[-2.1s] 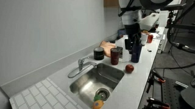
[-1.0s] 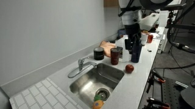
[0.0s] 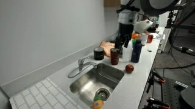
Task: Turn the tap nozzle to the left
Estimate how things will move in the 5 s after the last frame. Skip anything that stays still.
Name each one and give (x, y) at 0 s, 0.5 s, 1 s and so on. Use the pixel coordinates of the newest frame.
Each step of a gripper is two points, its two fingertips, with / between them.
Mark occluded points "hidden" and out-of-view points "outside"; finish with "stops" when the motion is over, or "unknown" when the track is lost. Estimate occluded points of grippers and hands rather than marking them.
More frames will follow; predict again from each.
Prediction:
chrome tap nozzle: (90, 64) (90, 64) (90, 64) (90, 64) (90, 64) (89, 64) (86, 66) (83, 67) (78, 68) (71, 67) (66, 66)
gripper: (125, 47)/(118, 53) (116, 45)/(109, 50) (115, 45)/(108, 50) (107, 48)/(100, 53) (102, 55)/(95, 61) (99, 57)/(93, 63) (96, 60)/(88, 66) (86, 66)/(76, 72) (81, 67)/(71, 72) (73, 68)/(61, 72) (66, 66)/(54, 71)

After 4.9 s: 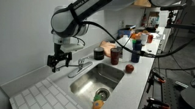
gripper: (66, 67)/(55, 72) (64, 65)/(52, 70) (64, 65)/(52, 70) (68, 62)/(57, 67) (77, 55)/(67, 62) (88, 50)/(79, 57) (105, 49)/(98, 56) stops

